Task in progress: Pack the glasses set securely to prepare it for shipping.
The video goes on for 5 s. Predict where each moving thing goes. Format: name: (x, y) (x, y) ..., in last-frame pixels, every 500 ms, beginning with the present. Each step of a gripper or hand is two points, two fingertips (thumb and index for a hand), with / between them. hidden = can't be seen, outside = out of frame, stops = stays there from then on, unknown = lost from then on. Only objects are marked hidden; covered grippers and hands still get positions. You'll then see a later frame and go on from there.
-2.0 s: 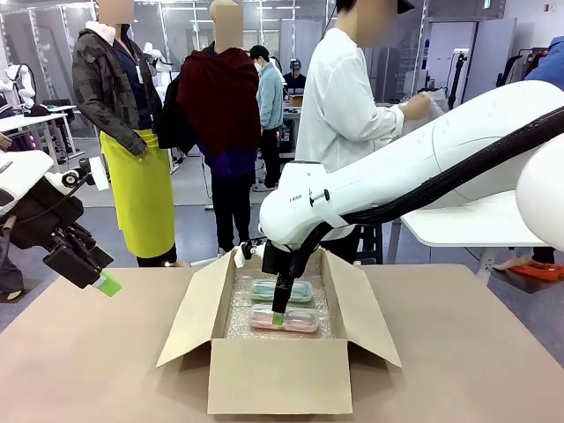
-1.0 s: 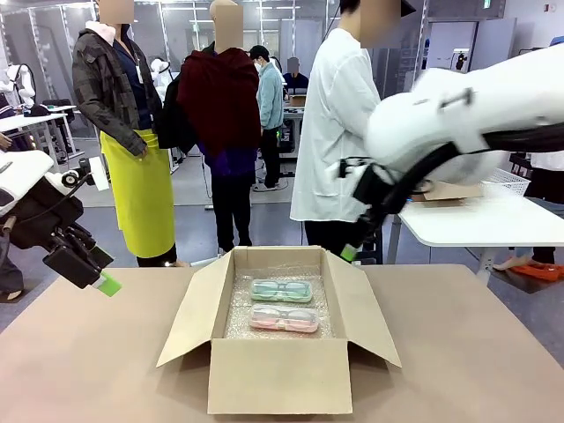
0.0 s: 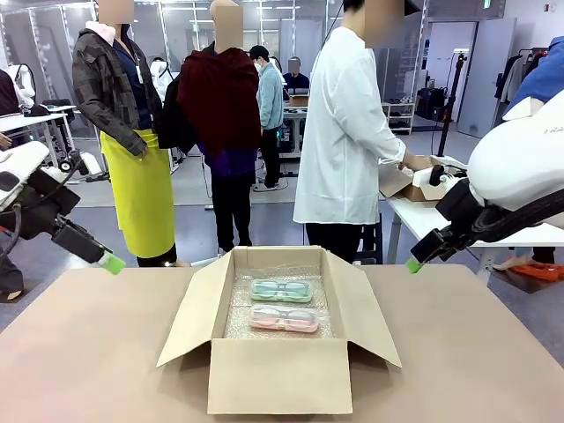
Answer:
open cardboard box: (279, 324) (279, 324) (279, 324) (279, 324) (281, 324) (284, 324) (287, 323) (291, 326) (289, 327) (198, 329) (130, 335)
green glasses case: (281, 291) (281, 291) (281, 291) (281, 291) (284, 291) (286, 290) (289, 290) (293, 292) (293, 293) (215, 293) (155, 299)
pink glasses case: (284, 318) (284, 318) (284, 318) (284, 318) (287, 318) (291, 318) (294, 317) (298, 321) (297, 321) (214, 323) (147, 330)
hand on the left: (406, 162)/(410, 170) (420, 165)/(423, 174) (416, 162)/(419, 173) (414, 166)/(416, 176) (413, 172)/(414, 182) (412, 177)/(412, 188) (412, 183)/(411, 194) stops
robot's left gripper: (120, 271)/(110, 258) (135, 261)/(121, 270) (154, 274)/(146, 296) (170, 290)/(163, 317) (183, 296)/(178, 326) (191, 300)/(190, 315) (190, 287)/(190, 292) (193, 295)/(193, 295) (189, 295)/(189, 296) (98, 294)/(98, 295) (5, 301)/(5, 301)

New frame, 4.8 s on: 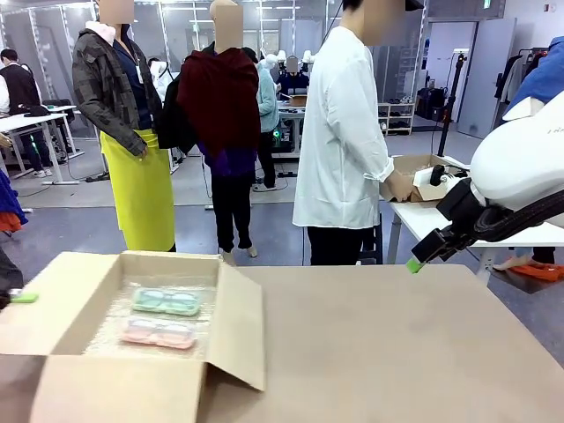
open cardboard box: (141, 338) (112, 331) (107, 330) stops
green glasses case: (167, 301) (139, 295) (133, 294) stops
pink glasses case: (159, 333) (129, 324) (123, 323) stops
open cardboard box: (424, 180) (424, 180) (422, 176) (423, 161) (392, 153) (362, 151) (365, 167) (369, 182) (349, 215) (315, 258) (281, 302)
bubble wrap sheet: hidden hidden (423, 174) (424, 163) hidden hidden hidden hidden hidden hidden (272, 301)
hand on the left: (412, 183)/(410, 196) (412, 183)/(410, 196) (405, 178)/(403, 190) (395, 162)/(395, 174) (358, 155)/(358, 171) (323, 152)/(322, 172) (323, 157)/(321, 181) (322, 163)/(321, 189) (304, 180)/(301, 204) (275, 205)/(267, 224) (246, 230)/(234, 243)
hand on the right: outside outside outside (384, 143)/(388, 148) (394, 130)/(401, 143) (404, 117)/(413, 137) outside outside outside outside (322, 242)/(328, 254)
robot's left gripper: (26, 302)/(26, 303) outside outside outside outside outside outside (3, 230)/outside (43, 269)/(38, 253) (57, 277)/(55, 259) (57, 276)/(55, 258)

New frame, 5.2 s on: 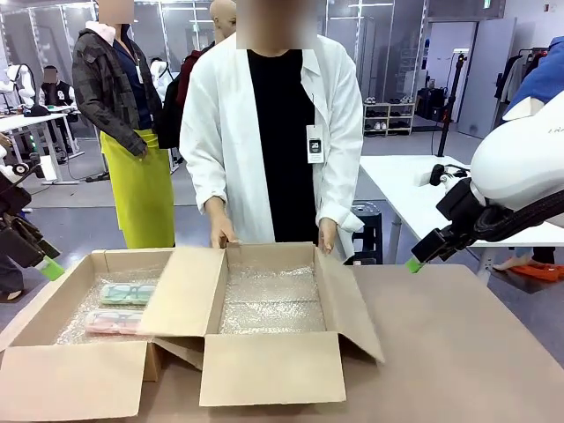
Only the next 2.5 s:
hand on the left: (234, 240)/(220, 250) (259, 238)/(248, 249) (283, 236)/(276, 248) (322, 231)/(316, 243) (361, 223)/(355, 235) (367, 220)/(361, 233)
hand on the right: (322, 242)/(328, 254) (335, 234)/(340, 243) (347, 225)/(352, 232) (355, 219)/(360, 226) outside outside

